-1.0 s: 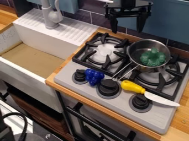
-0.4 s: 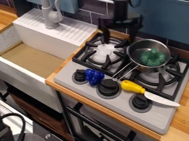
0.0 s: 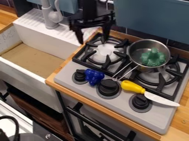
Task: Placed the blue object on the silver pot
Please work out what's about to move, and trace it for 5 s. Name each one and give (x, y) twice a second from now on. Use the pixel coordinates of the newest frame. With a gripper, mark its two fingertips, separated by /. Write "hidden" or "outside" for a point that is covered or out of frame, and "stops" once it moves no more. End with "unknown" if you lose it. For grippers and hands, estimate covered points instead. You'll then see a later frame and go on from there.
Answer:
blue toy grapes: (94, 77) (94, 77) (94, 77) (94, 77) (95, 76) (96, 74) (97, 73) (100, 60) (114, 39) (138, 37) (145, 39)
black robot gripper: (82, 44)/(105, 41) (74, 60)/(96, 50) (79, 73)/(97, 59) (85, 83)/(101, 66) (88, 85)/(102, 68) (90, 85)/(103, 68) (91, 85)/(104, 69) (96, 73)/(108, 58) (109, 53)/(120, 38) (134, 51)/(145, 36) (141, 51)/(151, 37)

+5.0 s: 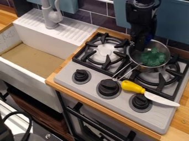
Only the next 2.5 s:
blue toy grapes: (145, 39) (147, 43) (144, 51) (142, 51) stops
black robot gripper: (141, 51)/(151, 37) (143, 54)/(153, 40) (142, 54)/(155, 38) (135, 50)/(153, 37) (126, 42)/(147, 35) (112, 30)/(138, 29)

